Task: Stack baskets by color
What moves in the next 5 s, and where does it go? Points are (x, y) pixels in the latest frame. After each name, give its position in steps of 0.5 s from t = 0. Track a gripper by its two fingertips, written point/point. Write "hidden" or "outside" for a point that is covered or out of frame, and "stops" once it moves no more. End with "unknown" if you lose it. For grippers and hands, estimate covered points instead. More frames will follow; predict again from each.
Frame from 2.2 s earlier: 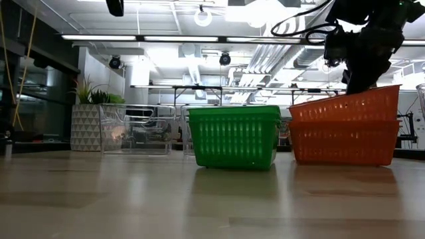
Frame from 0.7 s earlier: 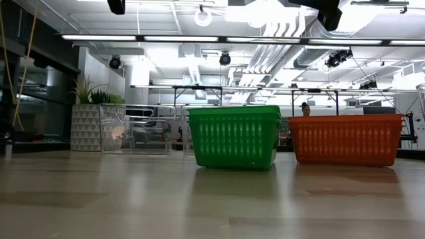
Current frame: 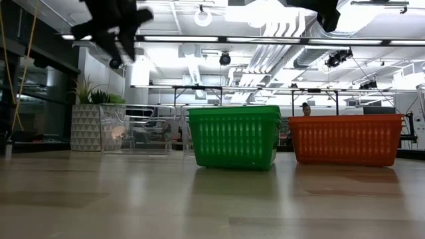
clear plastic bin: (137, 129) (137, 129) (137, 129) (142, 112) (151, 83) (191, 61) (221, 71) (216, 88) (215, 100) (209, 115) (208, 118)
clear plastic bin: (218, 130) (218, 130) (218, 130) hidden hidden hidden hidden (214, 129) (211, 129) stops
robot's left gripper: (124, 63)/(134, 61) (99, 100)/(113, 101) (101, 122)/(115, 122) (103, 136)/(105, 136) (114, 104)/(114, 104) (163, 62)/(163, 62) (191, 87)/(191, 87) (182, 97)/(182, 97) (179, 99)/(179, 99) (179, 97)/(188, 95) (187, 21)/(194, 10)
robot's right gripper: outside/(287, 1) outside/(287, 1) outside/(287, 1) outside/(287, 0) outside/(287, 0) outside outside outside outside outside outside

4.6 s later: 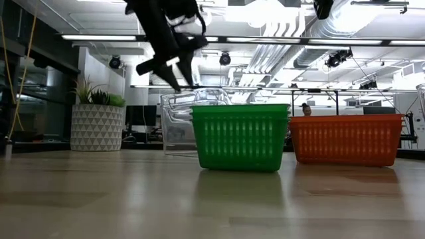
orange plastic basket: (346, 138) (346, 138) (346, 138) (346, 138) (346, 138) (346, 138) (346, 138) (346, 138) (346, 138) (340, 138) (337, 137)
orange plastic basket: (346, 143) (346, 143) (346, 143) (346, 143) (346, 143) (346, 143) (346, 143) (346, 143) (346, 143) (340, 142) (337, 142)
clear plastic bin: (423, 110) (423, 110) (423, 110) (423, 110) (423, 110) (423, 110) (423, 109) (422, 109) (421, 109) (368, 43) (282, 16)
robot's left gripper: (179, 92)/(190, 89) outside outside outside outside outside outside outside outside outside outside
robot's right gripper: outside outside outside outside outside outside/(402, 17) outside outside outside outside outside

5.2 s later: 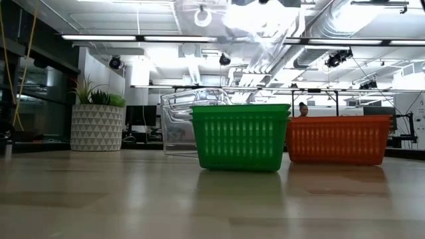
clear plastic bin: (208, 118) (208, 118) (208, 118) (208, 118) (208, 118) (209, 118) (214, 118) (219, 118) stops
clear plastic bin: (209, 129) (209, 129) (209, 129) (209, 129) (209, 129) (210, 129) (214, 129) (219, 129) stops
clear plastic bin: (236, 29) (227, 39) (233, 46) (241, 46) (230, 60) (228, 70) (226, 78) (225, 88) (223, 101) (222, 107) (222, 107)
robot's right gripper: (265, 3)/(265, 3) (243, 49)/(243, 49) (266, 40)/(266, 40) (280, 46)/(280, 46) (250, 73)/(250, 73) (250, 76)/(250, 76) (255, 81)/(255, 81) (256, 92)/(256, 92) (260, 85)/(246, 80) (303, 41)/(294, 50) (309, 5)/(308, 8)

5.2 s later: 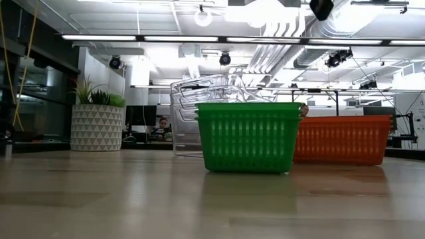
robot's left gripper: outside outside outside (94, 15)/(94, 15) (92, 26)/(92, 26) (97, 43)/(97, 43) (104, 53)/(104, 53) stops
robot's right gripper: outside outside outside outside outside outside outside outside (342, 4)/(342, 4) (346, 24)/(346, 24) (341, 55)/(341, 55)

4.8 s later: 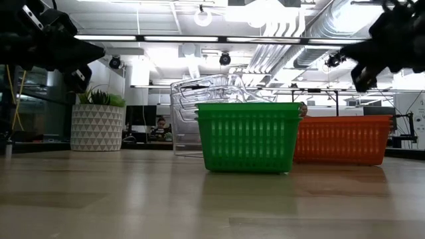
robot's left gripper: (104, 53)/(104, 53) (104, 53)/(104, 53) (104, 53)/(104, 53) (104, 53)/(104, 53) (112, 59)/(112, 59) (92, 38)/(92, 38) (87, 37)/(87, 37) stops
robot's right gripper: (341, 47)/(341, 47) (341, 61)/(341, 61) (340, 65)/(340, 65) stops

